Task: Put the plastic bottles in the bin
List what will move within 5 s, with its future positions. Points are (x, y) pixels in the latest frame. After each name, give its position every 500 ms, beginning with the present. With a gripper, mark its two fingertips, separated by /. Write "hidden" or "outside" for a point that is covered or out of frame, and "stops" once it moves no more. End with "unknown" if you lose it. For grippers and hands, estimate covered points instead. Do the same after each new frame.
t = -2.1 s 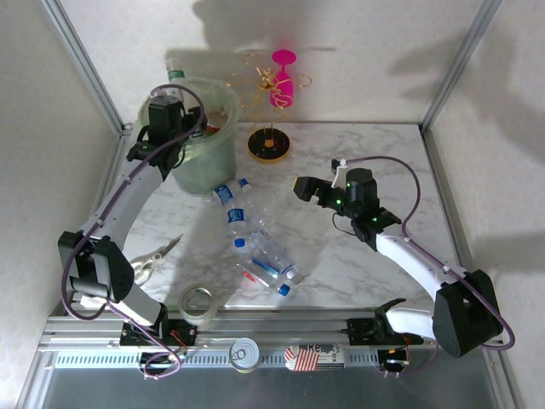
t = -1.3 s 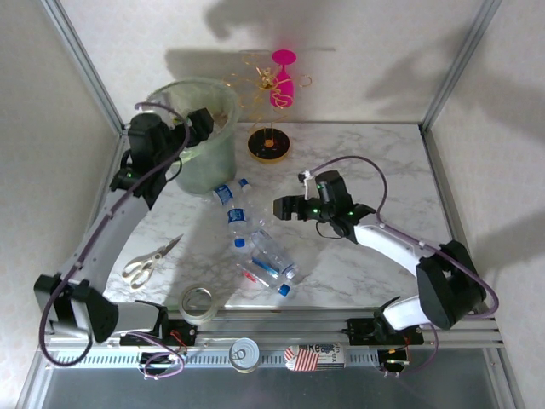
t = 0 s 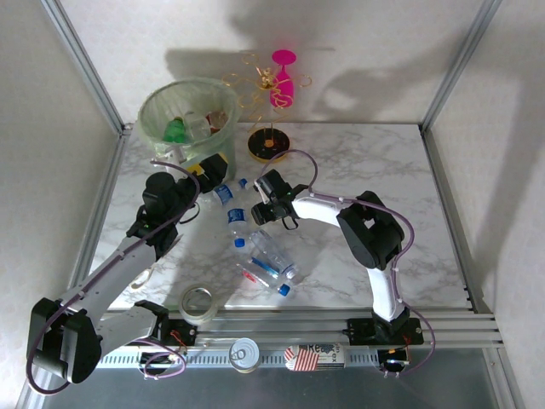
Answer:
clear bottle with white cap: (259, 206) (261, 187) (262, 180) (262, 179) (263, 179) (244, 160) (212, 128) (186, 104) (188, 109) (205, 128) (205, 128)
robot's left gripper: (201, 164)/(222, 155) (210, 163)/(229, 155) (230, 165)/(247, 158) (252, 174)/(268, 168) (263, 174)/(275, 169) (263, 165)/(274, 162) (223, 115)/(237, 111) (161, 95)/(179, 88) (164, 98)/(193, 86) (167, 103)/(195, 91) (213, 165)/(236, 159)
robot's right gripper: (259, 216)/(273, 209) (261, 205)/(275, 199) (259, 196)/(272, 188) (258, 199)/(270, 190) (258, 199)/(270, 191) (257, 200)/(278, 186) (269, 197)/(294, 186) (272, 198)/(299, 188) (273, 201)/(300, 192) (267, 206)/(293, 196) (260, 227)/(282, 216)

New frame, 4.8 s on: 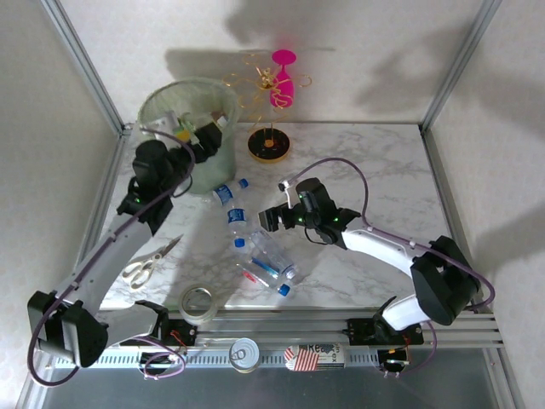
clear bottle with purple label: (273, 253) (273, 253) (278, 252) (283, 251) (294, 236) (317, 209) (316, 199) (317, 199) (310, 193) (276, 157) (221, 90)
robot's left gripper: (189, 132)/(214, 123) (217, 185)/(237, 175) (213, 188)/(231, 175) (213, 188)/(231, 175) (221, 190)/(239, 178) (257, 185)/(276, 181) (300, 197)/(317, 201) (317, 205)/(329, 208) (316, 203)/(325, 205) (283, 170)/(293, 171) (214, 88)/(228, 88)
robot's right gripper: (262, 215)/(285, 205) (259, 238)/(280, 228) (256, 242)/(276, 230) (263, 241)/(280, 232) (272, 228)/(284, 223) (307, 182)/(316, 185) (309, 169)/(314, 171) (310, 170)/(316, 172) (310, 169)/(321, 172) (314, 169)/(332, 174) (302, 180)/(321, 184)

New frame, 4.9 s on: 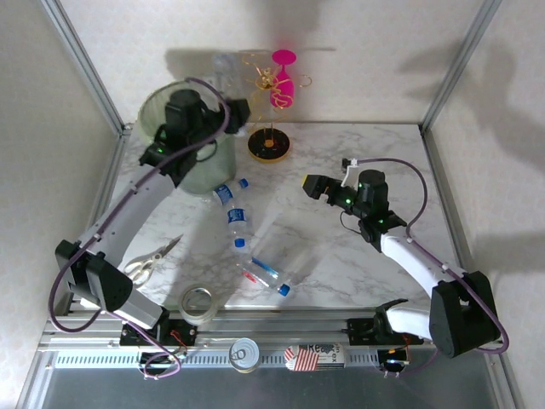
clear bottle with purple label: (230, 91) (187, 87) (180, 99) (181, 109) stops
square bottle with red flower label: (262, 274) (262, 274) (262, 274) (262, 274) (262, 274) (262, 274) (263, 272) (265, 261) (270, 219) (269, 198) (268, 186)
robot's left gripper: (233, 102)/(247, 102) (175, 90)/(191, 90) (170, 102)/(189, 104) (167, 103)/(201, 106) (194, 125)/(228, 121) (212, 170)/(235, 161) (213, 171)/(233, 160) (214, 171)/(233, 160) (224, 168)/(243, 158) (245, 173)/(262, 165) (262, 174)/(276, 169)
robot's right gripper: (304, 179)/(322, 183) (300, 184)/(320, 187) (300, 184)/(320, 187) (294, 189)/(315, 189) (264, 221)/(284, 211) (254, 271)/(272, 252) (256, 282)/(268, 264) (259, 277)/(267, 265) (265, 214)/(275, 206) (261, 191)/(272, 184) (259, 192)/(270, 184)

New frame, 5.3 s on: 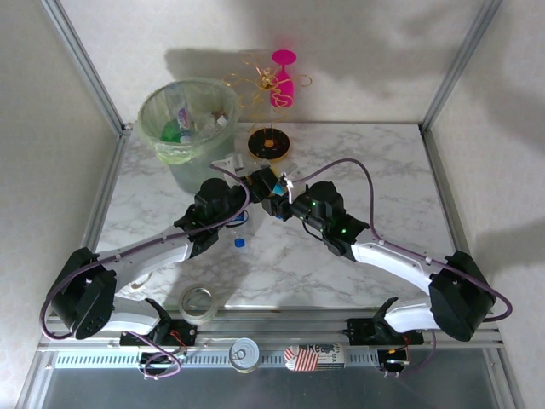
square bottle with red flower label: (269, 187) (241, 145) (181, 100) (181, 99) (189, 112) (196, 124) (200, 130) stops
clear Pepsi bottle with blue cap: (237, 220) (237, 220) (237, 220) (237, 220) (237, 220) (237, 220) (237, 220) (238, 219) (246, 217) (256, 211) (268, 187)
robot's left gripper: (265, 174)/(276, 170) (235, 136)/(247, 132) (170, 91)/(183, 84) (176, 90)/(189, 82) (178, 95)/(202, 81) (144, 89)/(171, 74) (175, 151)/(196, 139) (170, 170)/(188, 158) (170, 176)/(188, 164) (192, 177)/(208, 166) (237, 166)/(253, 159)
robot's right gripper: (260, 193)/(274, 182) (264, 196)/(290, 178) (270, 197)/(298, 182) (272, 199)/(299, 186) (266, 207)/(292, 195) (256, 205)/(280, 194) (242, 214)/(266, 207) (229, 218)/(252, 213) (237, 219)/(251, 216) (247, 214)/(260, 207) (256, 189)/(269, 180)

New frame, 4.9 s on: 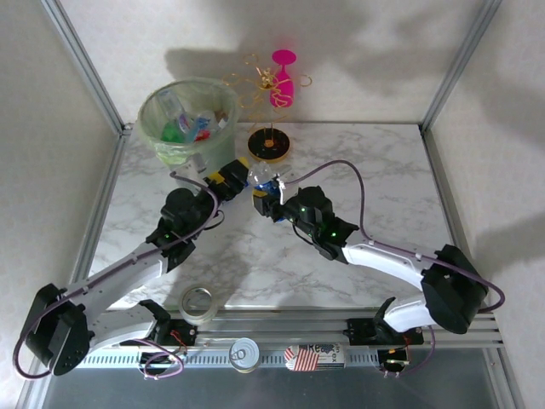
clear Pepsi bottle with blue cap: (267, 188) (269, 182) (249, 160) (229, 137) (209, 115) (153, 100) (158, 117) (164, 123) stops
robot's left gripper: (228, 167)/(244, 159) (261, 165)/(277, 161) (268, 163)/(279, 161) (257, 152)/(269, 150) (192, 92)/(208, 86) (122, 76)/(139, 65) (142, 102)/(157, 91) (129, 100)/(154, 81) (189, 137)/(214, 132) (242, 171)/(271, 176) (236, 184)/(265, 190)
robot's right gripper: (255, 192)/(268, 183) (257, 192)/(270, 182) (260, 191)/(273, 181) (257, 196)/(282, 177) (271, 192)/(299, 177) (277, 191)/(306, 179) (277, 191)/(306, 180) (275, 193)/(304, 183) (283, 184)/(312, 180) (296, 182)/(324, 186) (299, 181)/(326, 185)

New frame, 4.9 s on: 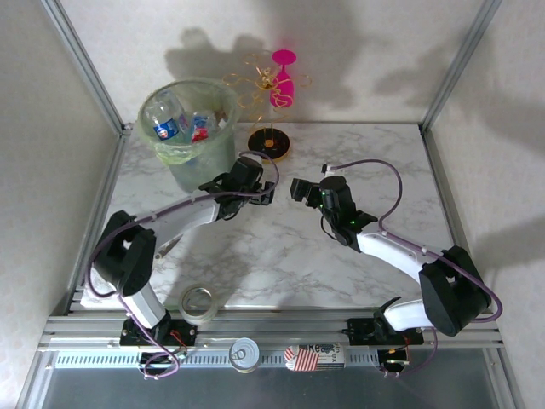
small bottle with blue label: hidden hidden hidden hidden hidden hidden hidden hidden (249, 119) (212, 64) (187, 70)
robot's left gripper: (238, 182)/(267, 188) (225, 187)/(252, 196) (224, 191)/(250, 200) (239, 184)/(267, 191) (225, 179)/(251, 190) (228, 188)/(252, 199) (237, 196)/(255, 203) (241, 186)/(256, 191) (247, 123)/(264, 126) (193, 56)/(213, 54) (168, 67)/(187, 65)

